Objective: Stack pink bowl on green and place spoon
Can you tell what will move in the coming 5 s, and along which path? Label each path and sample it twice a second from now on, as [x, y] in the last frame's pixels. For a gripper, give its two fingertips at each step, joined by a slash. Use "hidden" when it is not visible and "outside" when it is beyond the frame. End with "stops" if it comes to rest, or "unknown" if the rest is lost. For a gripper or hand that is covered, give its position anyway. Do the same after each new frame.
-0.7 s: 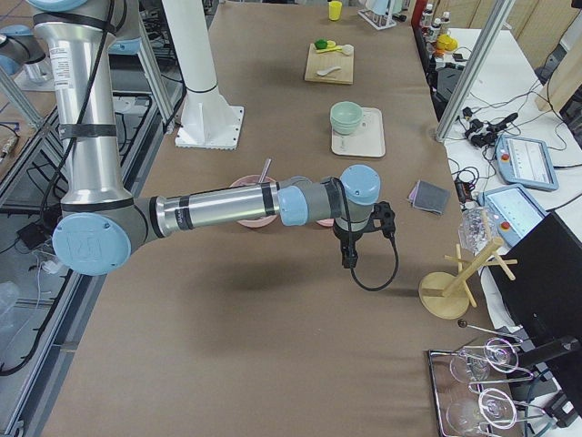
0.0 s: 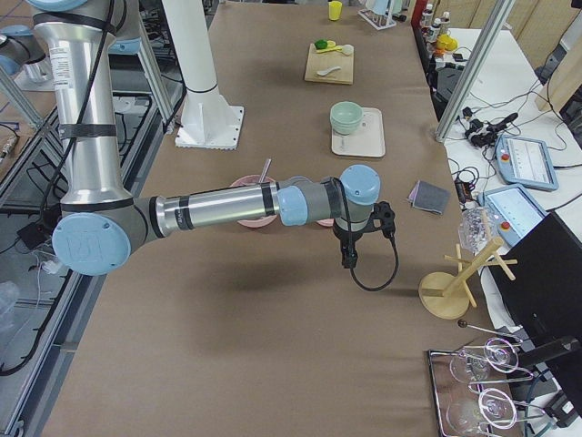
small pink bowl: [329, 212] [329, 212] [329, 212] [329, 212] [329, 212] [330, 212] [332, 206] [344, 166] [353, 130] [350, 108] [348, 106]
right gripper: [346, 268]/[353, 268] [344, 267]/[350, 267] [341, 265]/[347, 265] [336, 256]/[342, 256] [329, 239]/[334, 239] [327, 229]/[332, 229] [329, 220]/[335, 220] [336, 178]/[341, 179] [341, 140]/[346, 141] [337, 117]/[342, 119] [334, 113]/[339, 116]
left gripper: outside outside outside outside [325, 9]/[327, 9] [325, 10]/[327, 10] [326, 15]/[328, 15] [332, 39]/[334, 38] [337, 59]/[339, 57] [338, 69]/[341, 66] [339, 68]/[341, 66]

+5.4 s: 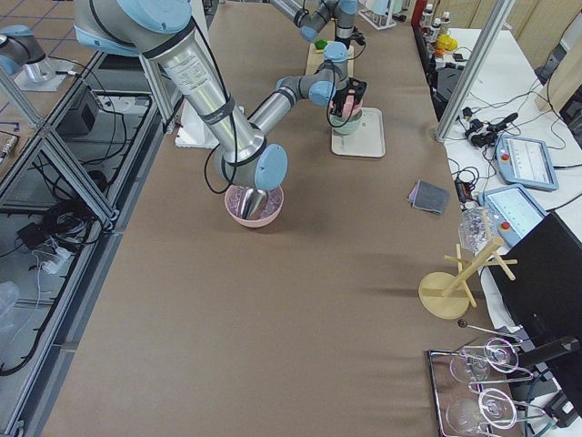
right gripper: [332, 114]/[336, 117] [335, 123]/[341, 126] [334, 151]/[340, 153] [337, 182]/[342, 183] [342, 213]/[348, 215] [349, 243]/[354, 243] [352, 256]/[358, 256] [351, 254]/[357, 254] [350, 251]/[357, 251] [350, 253]/[357, 253] [351, 258]/[357, 258]
left gripper: [339, 66]/[342, 64] [349, 69]/[352, 67] [356, 87]/[359, 85] [355, 84]/[358, 83] [348, 60]/[351, 59] [341, 37]/[343, 36] [334, 22]/[336, 21] [329, 16]/[331, 15] [324, 9]/[326, 9] outside outside

